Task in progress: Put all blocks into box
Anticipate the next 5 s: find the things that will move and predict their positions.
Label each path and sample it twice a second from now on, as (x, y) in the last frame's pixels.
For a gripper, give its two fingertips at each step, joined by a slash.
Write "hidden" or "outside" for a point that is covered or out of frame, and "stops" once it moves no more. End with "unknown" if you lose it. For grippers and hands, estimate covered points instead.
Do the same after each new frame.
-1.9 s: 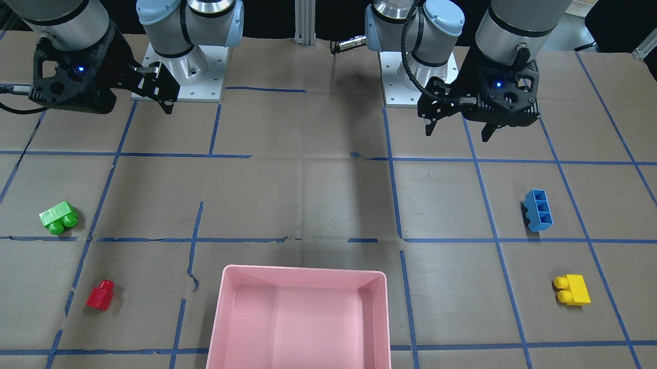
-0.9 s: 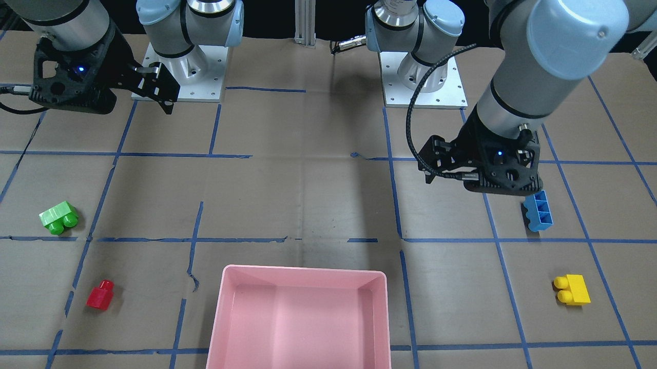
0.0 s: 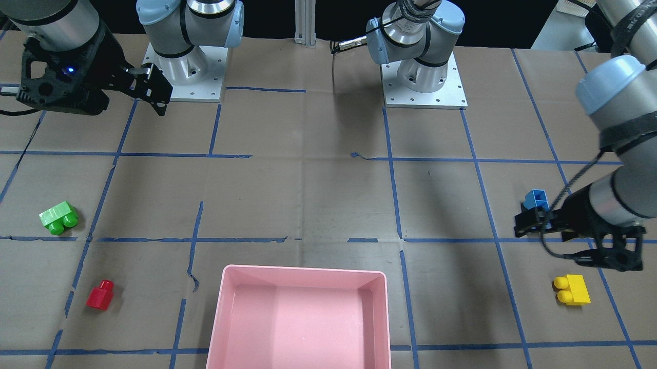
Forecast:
blue block: (538, 210) (538, 210) (538, 210) (533, 220) (528, 231) (507, 249) (419, 299) (376, 313) (344, 318) (326, 320) (326, 318)
green block: (59, 217) (59, 217) (59, 217) (59, 217) (59, 217) (59, 217) (59, 217) (59, 218) (59, 220) (48, 228) (22, 246)
robot's left gripper: (559, 235)/(516, 231) (589, 229)/(551, 218) (561, 223)/(529, 213) (549, 219)/(531, 213) (553, 226)/(539, 222) (518, 259)/(502, 256) (428, 312)/(409, 309) (363, 325)/(345, 322) (339, 323)/(322, 320) (342, 322)/(316, 318) (413, 325)/(363, 321)
robot's right gripper: (161, 113)/(109, 108) (99, 134)/(46, 133) (18, 148)/outside outside (41, 204)/outside (69, 213)/(32, 236) (80, 214)/(44, 237) (81, 210)/(46, 232) (75, 210)/(47, 227) (69, 213)/(42, 228) (37, 232)/(4, 247)

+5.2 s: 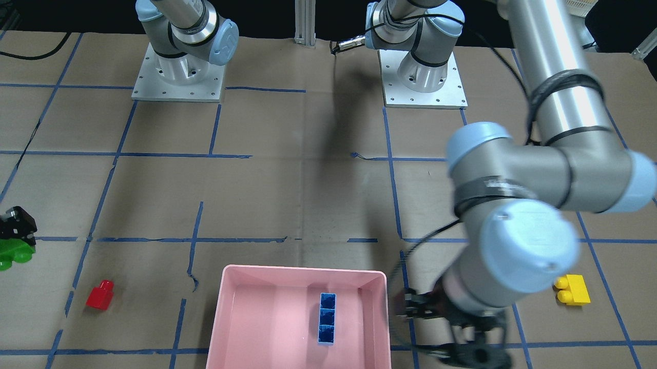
green block: (13, 252) (88, 277) (148, 301) (199, 324) (250, 347) (257, 350) stops
yellow block: (572, 290) (572, 290) (572, 290) (572, 290) (572, 290) (528, 302) (478, 316) (426, 328) (366, 330) (329, 331) (329, 331)
robot's left gripper: (454, 322)/(403, 317) (561, 290)/(513, 284) (592, 282)/(551, 275) (594, 295)/(555, 289) (581, 294)/(555, 290) (576, 294)/(549, 289) (526, 304)/(495, 299) (432, 332)/(400, 327) (353, 336)/(323, 331) (361, 328)/(313, 320) (421, 306)/(370, 303)
robot's right gripper: (35, 242)/outside (94, 269)/(53, 281) (229, 293)/(191, 298) (280, 304)/(243, 306) (277, 297)/(228, 300) (189, 272)/(137, 269) (107, 286)/(59, 284) (108, 295)/(68, 286) (121, 296)/(84, 286) (113, 292)/(94, 287) (88, 295)/(72, 291)

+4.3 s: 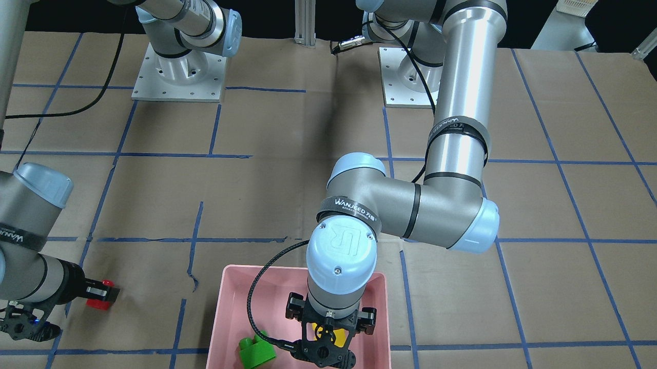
red block: (101, 295) (101, 291) (101, 288) (114, 287) (164, 293) (215, 300) (243, 301) stops
robot's left gripper: (351, 332)/(310, 324) (394, 318)/(345, 312) (450, 287)/(400, 286) (479, 255)/(429, 256) (487, 229)/(437, 231) (492, 218)/(440, 220) (500, 197)/(444, 198) (500, 175)/(444, 176) (488, 147)/(434, 147) (480, 124)/(429, 124) (481, 125)/(431, 125)
robot's right gripper: (119, 295)/(88, 286) (102, 294)/(88, 290) (66, 288)/(48, 284) (153, 276)/(133, 272) (250, 286)/(232, 284) (263, 299)/(236, 296) (268, 290)/(218, 285) (208, 225)/(152, 225) (177, 145)/(122, 146) (185, 128)/(135, 128) (185, 128)/(135, 128)

